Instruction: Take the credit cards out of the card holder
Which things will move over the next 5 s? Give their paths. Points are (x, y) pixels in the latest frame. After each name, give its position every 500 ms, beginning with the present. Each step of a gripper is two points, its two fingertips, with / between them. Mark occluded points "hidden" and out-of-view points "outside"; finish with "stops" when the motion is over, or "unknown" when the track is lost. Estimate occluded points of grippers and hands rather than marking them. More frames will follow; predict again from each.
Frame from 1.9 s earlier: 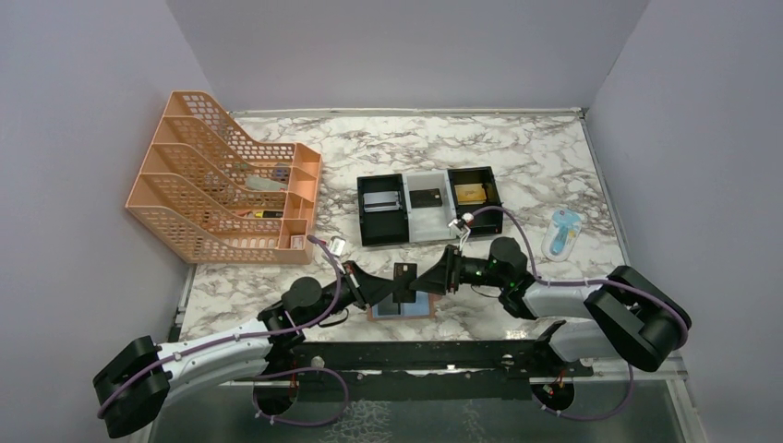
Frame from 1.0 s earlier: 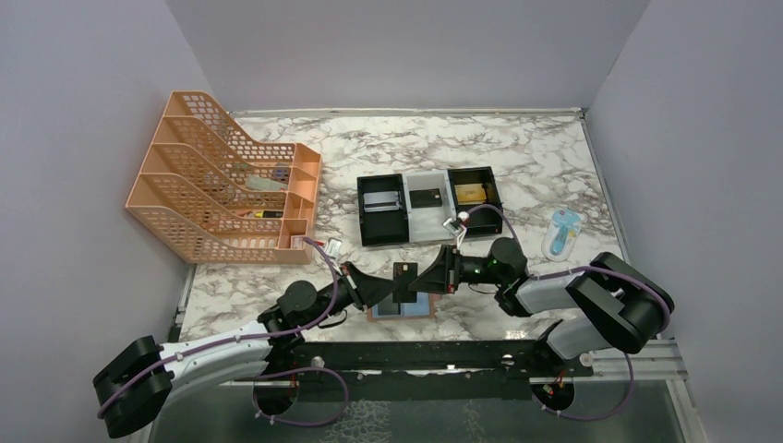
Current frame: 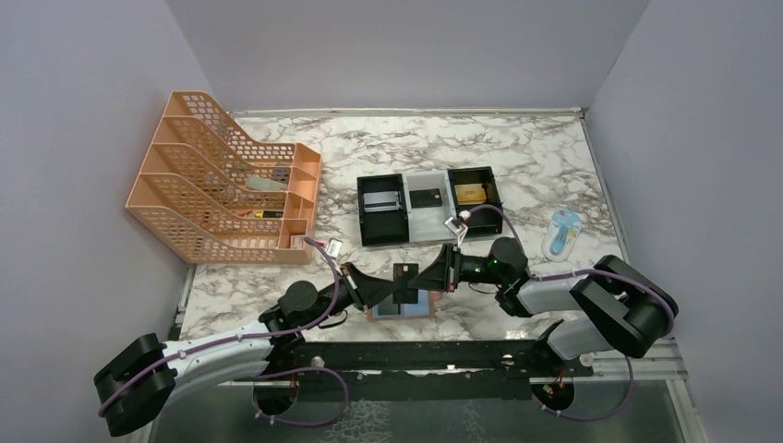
black credit card with chip: (405, 283) (413, 261) (422, 229) (432, 193) hidden hidden hidden hidden hidden hidden hidden
robot's left gripper: (399, 285)/(399, 285) (390, 286)/(405, 287) (361, 273)/(391, 271) (328, 238)/(363, 237) (307, 232)/(344, 233) (294, 225)/(332, 225) stops
robot's right gripper: (408, 284)/(408, 284) (414, 265)/(414, 265) (435, 235)/(435, 235) (436, 202)/(436, 202) (430, 192)/(430, 192) (425, 192)/(425, 192) (425, 188)/(425, 188) (424, 194)/(425, 193) (423, 198)/(423, 197) stops

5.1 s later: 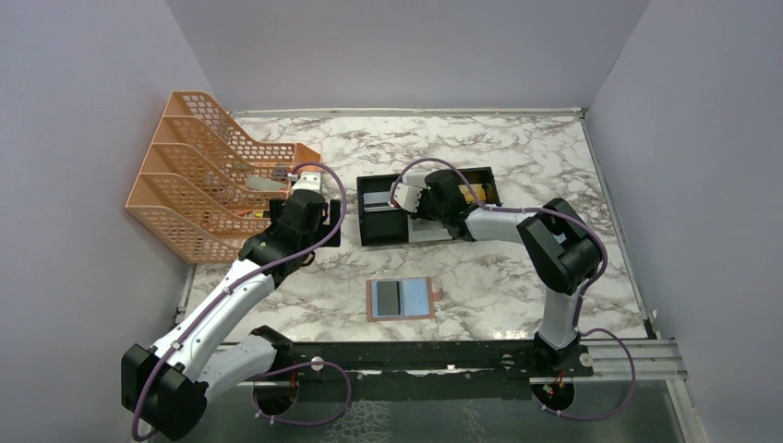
robot's left gripper: (294, 227)/(332, 227) (296, 227)/(333, 228) (299, 228)/(336, 229) (307, 230)/(344, 232) (344, 255)/(372, 255) (375, 288)/(391, 289) (382, 291)/(392, 291) (382, 295)/(390, 295) (383, 294)/(391, 295) (379, 297)/(385, 297) (381, 297)/(383, 298)
robot's right gripper: (424, 203)/(425, 197) (423, 203)/(425, 197) (426, 184)/(431, 179) (419, 243)/(425, 241) (420, 285)/(427, 282) (411, 300)/(415, 300) (404, 296)/(407, 297) stops

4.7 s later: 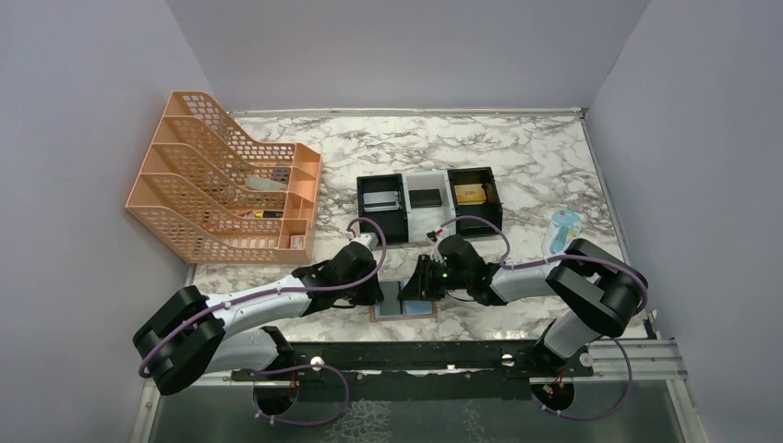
plain black credit card: (390, 299) (391, 299) (391, 299) (392, 299) (393, 299) (394, 299) (397, 299) (400, 299) (403, 298) stops
robot's left gripper: (381, 297)/(384, 298) (378, 297)/(386, 298) (384, 296)/(389, 296) (389, 297)/(391, 297) (384, 299)/(388, 300) (385, 300)/(389, 300) (385, 300)/(389, 300) (386, 300)/(389, 300) (386, 300)/(389, 300) (381, 300)/(391, 301) (393, 293)/(406, 295)
robot's right gripper: (399, 297)/(401, 297) (402, 294)/(405, 295) (403, 295)/(405, 295) (402, 295)/(404, 296) (401, 295)/(403, 296) (404, 296)/(404, 296) (407, 297)/(407, 297) (412, 297)/(412, 297) (409, 298)/(411, 298) (416, 296)/(416, 296) (417, 298)/(418, 298)

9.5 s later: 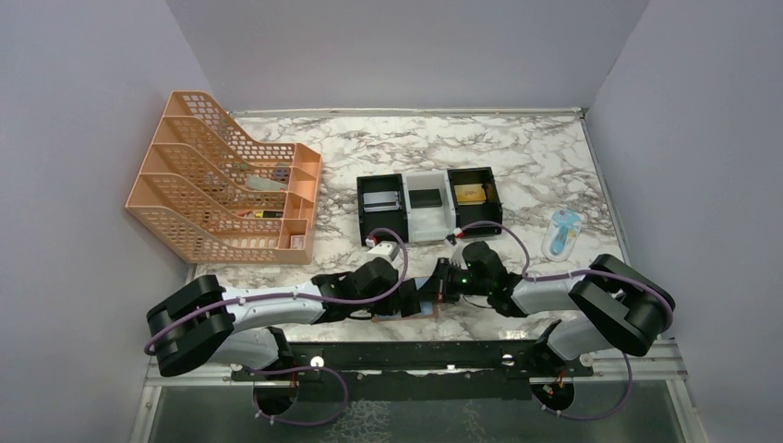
plain black credit card: (409, 297) (409, 298) (410, 299) (411, 300) (411, 298) (411, 296) (413, 293) (414, 290) (414, 295) (413, 295) (417, 282)

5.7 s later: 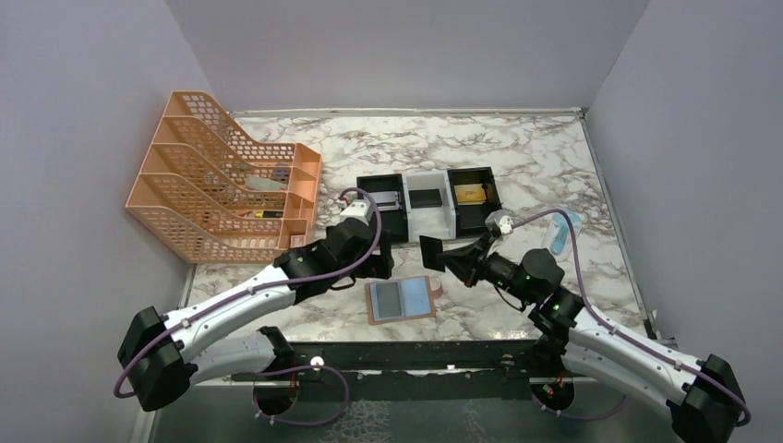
plain black credit card: (432, 253) (434, 234) (462, 187) (445, 192) (428, 197) hidden hidden hidden hidden (426, 198) (426, 198)
robot's left gripper: (358, 259)/(393, 262) (313, 241)/(350, 238) (297, 240)/(335, 236) stops
robot's right gripper: (437, 254)/(437, 254) (441, 236)/(441, 236) (459, 199)/(459, 199) (441, 190)/(441, 190) (437, 200)/(437, 200) (429, 191)/(429, 191) (424, 187)/(424, 187) (424, 192)/(424, 192) (425, 198)/(425, 193) (423, 199)/(425, 186) (425, 193)/(427, 192)

